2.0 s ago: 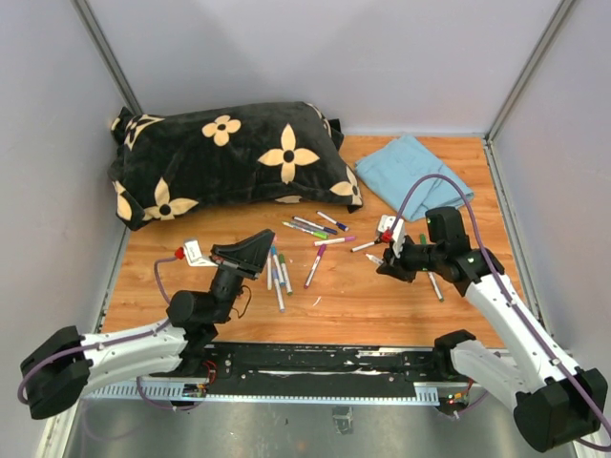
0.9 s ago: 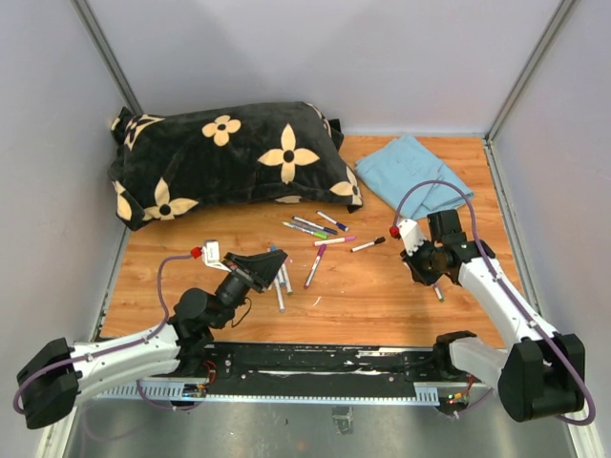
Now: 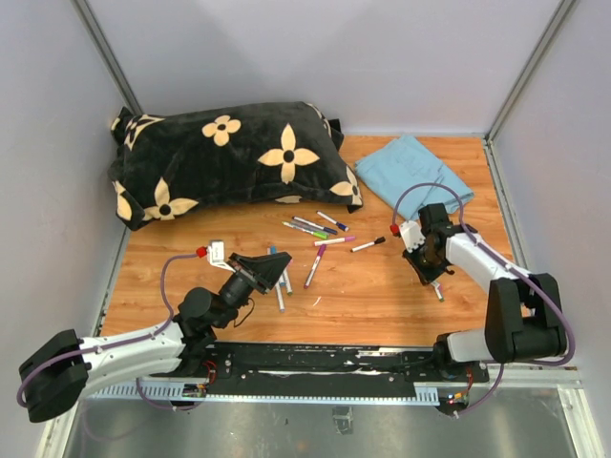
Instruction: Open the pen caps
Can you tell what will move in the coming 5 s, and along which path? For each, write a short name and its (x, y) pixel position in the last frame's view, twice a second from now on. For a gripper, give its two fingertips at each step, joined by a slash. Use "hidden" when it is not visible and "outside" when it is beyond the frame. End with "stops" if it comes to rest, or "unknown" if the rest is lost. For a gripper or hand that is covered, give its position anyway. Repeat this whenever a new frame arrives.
robot's left gripper: (288, 254)/(289, 254) (288, 254)/(289, 254) (288, 254)/(290, 255) (289, 254)/(290, 255) (290, 256)/(292, 256) (294, 258)/(296, 259) (312, 258)/(313, 258) (349, 265)/(351, 266) (359, 271)/(361, 272) (377, 264)/(380, 264) (413, 252)/(416, 252)
robot's right gripper: (424, 282)/(427, 279) (424, 284)/(427, 281) (423, 283)/(427, 280) (423, 284)/(427, 280) (421, 283)/(427, 279) (421, 278)/(427, 273) (419, 272)/(427, 266) (419, 246)/(429, 240) (416, 246)/(425, 241) (431, 244)/(443, 240) (441, 241)/(456, 238)

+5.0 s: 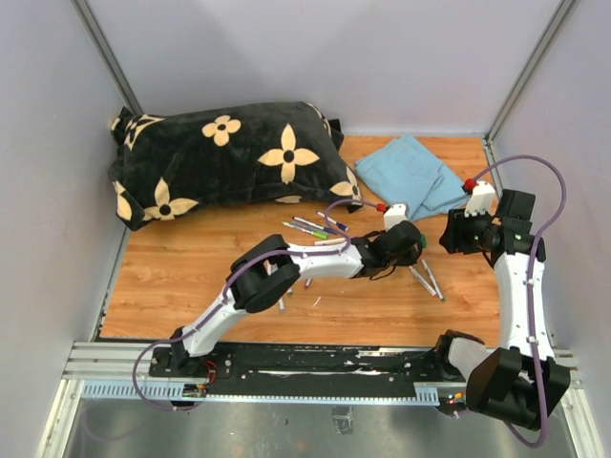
robot's left gripper: (412, 253)/(416, 253) (405, 250)/(408, 250) (403, 247)/(413, 247) (395, 229)/(411, 232) (309, 260)/(333, 279) (290, 271)/(311, 292) (292, 270)/(313, 288) (288, 269)/(309, 286) (288, 270)/(309, 286) (288, 269)/(308, 285) (290, 265)/(306, 281)
robot's right gripper: (441, 240)/(456, 238) (441, 241)/(456, 239) (440, 241)/(455, 239) (432, 242)/(454, 236) (410, 256)/(432, 234) (398, 273)/(409, 236) (383, 262)/(378, 228) (375, 248)/(368, 228) (369, 249)/(365, 239) (368, 249)/(367, 246) (368, 258)/(368, 256)

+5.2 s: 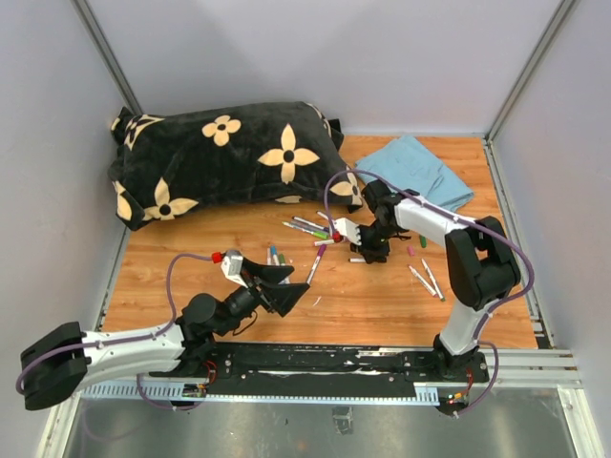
white pen with black tip: (365, 260) (358, 253) (353, 244) (352, 237) (351, 234) (345, 244) (330, 268) (332, 282) (338, 287) (343, 288) (349, 290)
robot's left gripper: (294, 268)/(308, 283) (301, 273)/(314, 287) (332, 258)/(347, 265) (355, 246)/(369, 249) (365, 247)/(369, 247) (359, 255)/(362, 256) (335, 284)/(337, 287) (332, 302)/(335, 305) (336, 306)/(338, 309) (340, 305)/(341, 308) (344, 309)/(346, 312)
robot's right gripper: (367, 262)/(367, 260) (359, 257)/(359, 255) (355, 246)/(356, 244) (352, 239)/(353, 238) (352, 238)/(352, 237) (364, 240)/(365, 229) (383, 272)/(383, 233) (384, 299)/(374, 260) (383, 305)/(366, 275) (380, 305)/(362, 279) (370, 303)/(351, 284)

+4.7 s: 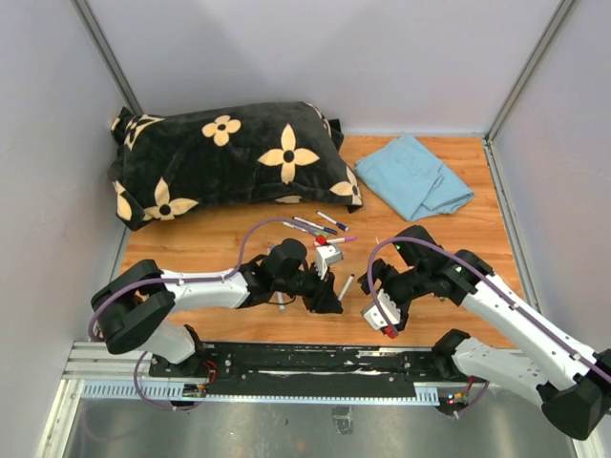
white pen with black tip: (346, 288) (349, 290) hidden (359, 296) (362, 290) (358, 275) (357, 263) stops
black pen cap: hidden hidden hidden (346, 303) (346, 293) (342, 274) (342, 258) (341, 255) (342, 255) hidden hidden
robot's left gripper: (341, 307)/(342, 310) (346, 310)/(348, 313) (348, 309)/(349, 312) (333, 296)/(340, 313) (308, 275)/(315, 295) (294, 256)/(296, 273) (301, 256)/(306, 266) (313, 249)/(321, 254) (334, 246)/(340, 249) (343, 248)/(344, 248) (308, 216)/(309, 217)
robot's right gripper: (377, 305)/(358, 282) (365, 299)/(349, 285) (357, 286)/(354, 284) (366, 290)/(364, 288) (371, 290)/(370, 286) (363, 276)/(363, 272) (363, 270)/(363, 267) (361, 268)/(361, 265) (359, 268)/(359, 265) stops

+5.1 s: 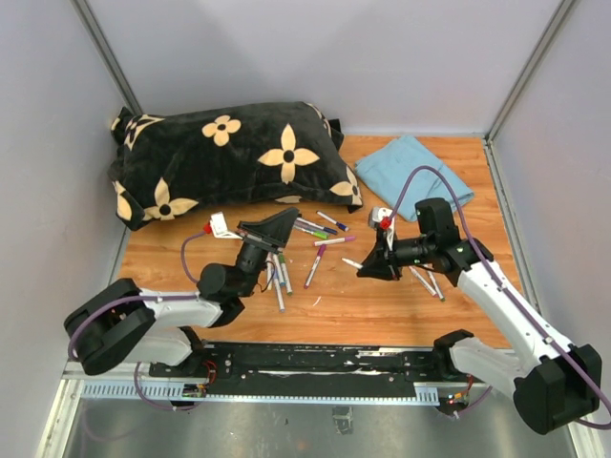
white pen with black tip: (357, 265) (397, 261) hidden (415, 285) stops
black pen cap: hidden (288, 235) (285, 261) (286, 266) (288, 270) (301, 277) (334, 281) hidden hidden hidden hidden
robot's left gripper: (295, 208)/(296, 208) (286, 228)/(287, 228) (284, 259)/(286, 259) (286, 260)/(287, 260) (287, 263)/(288, 262) (300, 271)/(302, 271) (331, 276)/(333, 276) (372, 270)/(374, 270) (375, 271)/(378, 271) (386, 258)/(389, 258) (390, 257)/(396, 257)
robot's right gripper: (358, 272)/(358, 270) (403, 271)/(405, 268) (417, 283)/(419, 281) (419, 291)/(422, 287) (419, 291)/(423, 286) (418, 287)/(424, 281) (416, 282)/(423, 273) (421, 276)/(431, 266) (424, 274)/(435, 265) (425, 274)/(437, 265) (428, 272)/(440, 263)

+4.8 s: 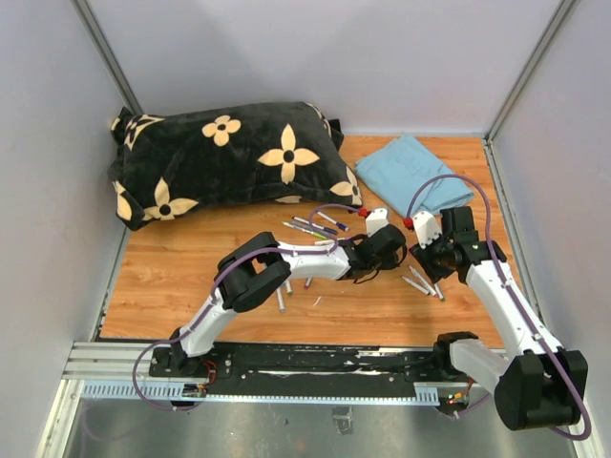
robot's left gripper: (393, 257)/(396, 256) (387, 254)/(399, 253) (349, 247)/(364, 251) (287, 257)/(316, 271) (284, 259)/(313, 273) (283, 259)/(312, 271) (286, 257)/(314, 269) (295, 257)/(315, 266) (306, 262)/(317, 269) (311, 266)/(317, 271) (315, 268)/(317, 270)
robot's right gripper: (428, 273)/(439, 264) (428, 272)/(440, 263) (423, 270)/(435, 260) (404, 280)/(415, 262) (400, 284)/(411, 263) stops

